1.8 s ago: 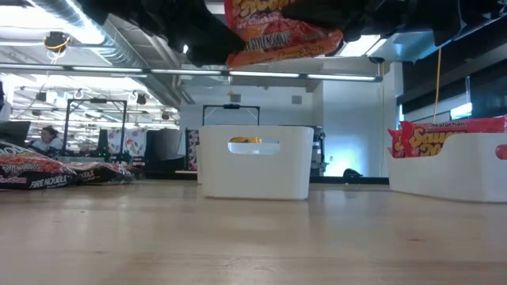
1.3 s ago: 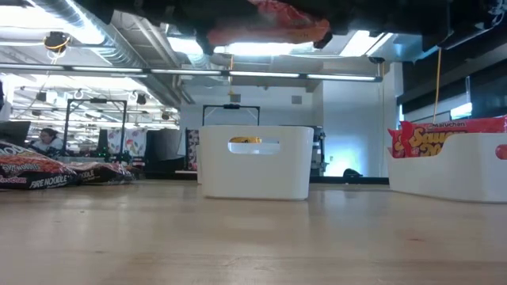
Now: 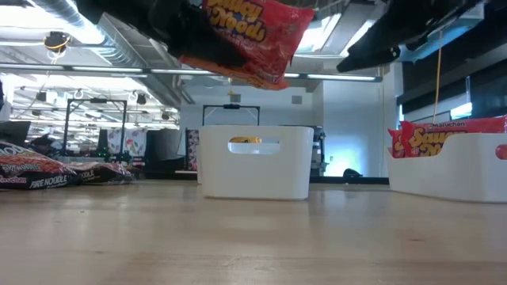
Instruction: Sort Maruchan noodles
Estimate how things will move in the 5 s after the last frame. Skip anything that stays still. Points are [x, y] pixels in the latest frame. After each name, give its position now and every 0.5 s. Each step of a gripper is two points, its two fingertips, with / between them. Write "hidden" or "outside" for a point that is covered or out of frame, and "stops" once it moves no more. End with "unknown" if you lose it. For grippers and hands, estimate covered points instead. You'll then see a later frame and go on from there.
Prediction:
red Saucy Noods packet: [249, 38] [247, 39] [247, 40] [247, 41] [247, 43] [253, 43] [292, 35] [375, 36] [444, 67] [447, 84] [451, 102]
robot's left gripper: [244, 66]/[244, 63] [244, 68]/[243, 64] [244, 69]/[243, 65] [244, 71]/[244, 68] [243, 70]/[243, 67] [243, 71]/[244, 67] [237, 76]/[236, 71] [229, 86]/[227, 83] stops
robot's right gripper: [347, 53]/[339, 68] outside outside/[249, 12] [247, 16]/[249, 30] [237, 48]/[240, 59] [238, 52]/[239, 56] [273, 34]/[271, 39] [363, 25]/[359, 31] [448, 86]/[441, 91] [469, 124]/[461, 125] [477, 131]/[468, 130]

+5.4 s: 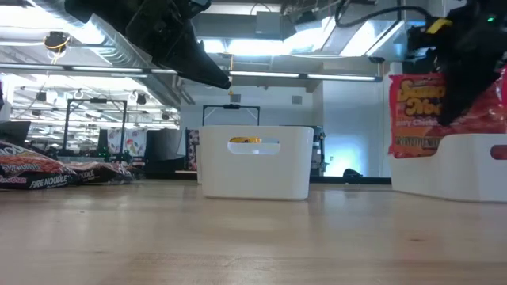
red Saucy Noods packet: [453, 116] [476, 110] [480, 128] [479, 152] [476, 153] [469, 151] stops
white plastic bin with red packets: [467, 168] [467, 168] [465, 168] [463, 168] [461, 168] [456, 168] stops
robot's right gripper: [443, 123]/[438, 125] [482, 103]/[474, 107] [479, 147]/[470, 146] [475, 167]/[466, 163] [466, 146]/[456, 141] [451, 137]/[443, 130] [452, 147]/[447, 140] [451, 129]/[445, 122] [475, 50]/[458, 81] outside outside

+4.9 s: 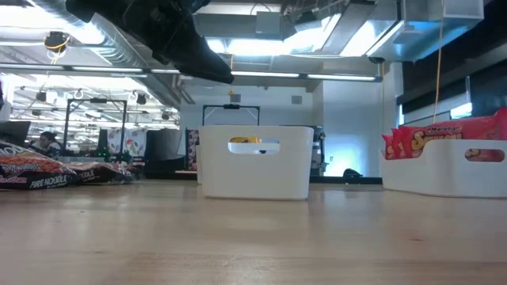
red Saucy Noods packet: hidden hidden hidden hidden hidden [474, 190] [450, 185] stops
white plastic bin: [256, 162] [256, 162] [256, 162] [256, 162] [256, 162] [256, 162] [256, 162] [256, 162] [256, 162] [244, 162] [236, 163]
robot's left gripper: [233, 80]/[230, 74] [233, 80]/[230, 74] [233, 80]/[230, 74] [232, 81]/[229, 74] [233, 80]/[230, 73] [233, 80]/[230, 74] [246, 72]/[242, 62] [313, 94]/[314, 87] [388, 118]/[401, 114] [363, 155]/[374, 158] [365, 133]/[375, 137]
robot's right gripper: outside outside outside outside outside outside [430, 136]/[430, 140] [415, 143]/[413, 143] [437, 172]/[433, 173] [452, 173]/[449, 178] [481, 146]/[474, 156]

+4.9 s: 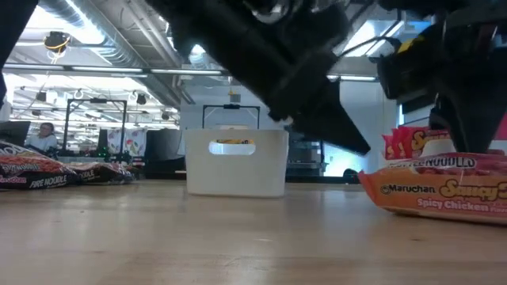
red Saucy Noods packet: [452, 188] [452, 188] [451, 189] [449, 189] [446, 188] [449, 187] [450, 181] [449, 178] [450, 169] [452, 137] [452, 83]
robot's left gripper: [358, 145]/[368, 149] [382, 118]/[391, 119] [388, 139]/[397, 143] [386, 142]/[394, 145] [380, 138]/[388, 133] [396, 169]/[405, 171] [393, 169]/[403, 171] [398, 158]/[410, 162] [378, 138]/[387, 140] [286, 119]/[282, 121] [237, 103]/[228, 99]
robot's right gripper: [483, 156]/[477, 166] outside [494, 156]/[482, 177] [478, 161]/[472, 197] [479, 177]/[473, 212] [476, 175]/[472, 211] [433, 131]/[427, 177] [428, 134]/[424, 166] [433, 143]/[429, 154] [443, 118]/[438, 129] [431, 63]/[428, 68]

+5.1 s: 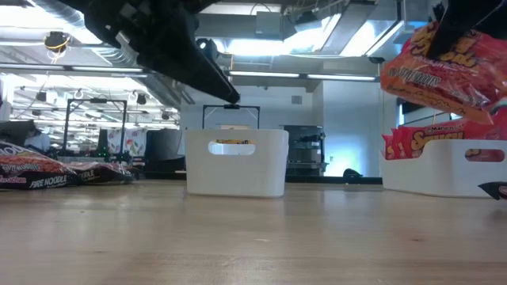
red Saucy Noods packet: [452, 72] [463, 92] [464, 95] [479, 119] [482, 137] [479, 138] [477, 134] [481, 126] [484, 121] [481, 131] [479, 141]
robot's right gripper: [431, 56]/[428, 59] [438, 77]/[433, 75] [442, 79]/[436, 77] [462, 115]/[455, 112] [466, 136]/[457, 133] [464, 141]/[456, 139] [455, 125]/[448, 124] [455, 115]/[449, 113] [464, 116]/[458, 115] [451, 127]/[445, 125] [457, 152]/[452, 150]

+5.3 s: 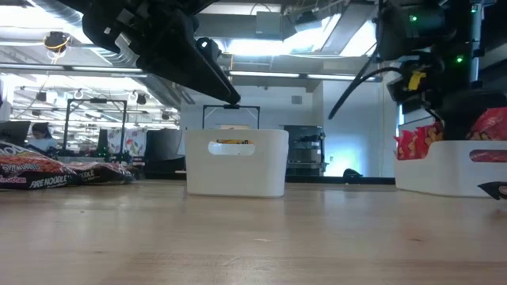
robot's left gripper: [238, 101]/[227, 98] [238, 101]/[227, 98] [238, 101]/[227, 98] [238, 101]/[227, 98] [238, 101]/[228, 98] [238, 101]/[228, 98] [238, 98]/[229, 93] [193, 82]/[192, 82] [137, 133]/[143, 136] [112, 140]/[121, 143] [109, 164]/[113, 169]
robot's right gripper: [454, 153]/[450, 151] [461, 123]/[453, 119] [471, 92]/[471, 93] [499, 125]/[499, 125] [502, 134]/[502, 134] [474, 95]/[474, 95] [366, 65]/[365, 65] [322, 83]/[319, 85] [308, 100]/[303, 96] [303, 100]/[298, 99] [313, 94]/[299, 99]

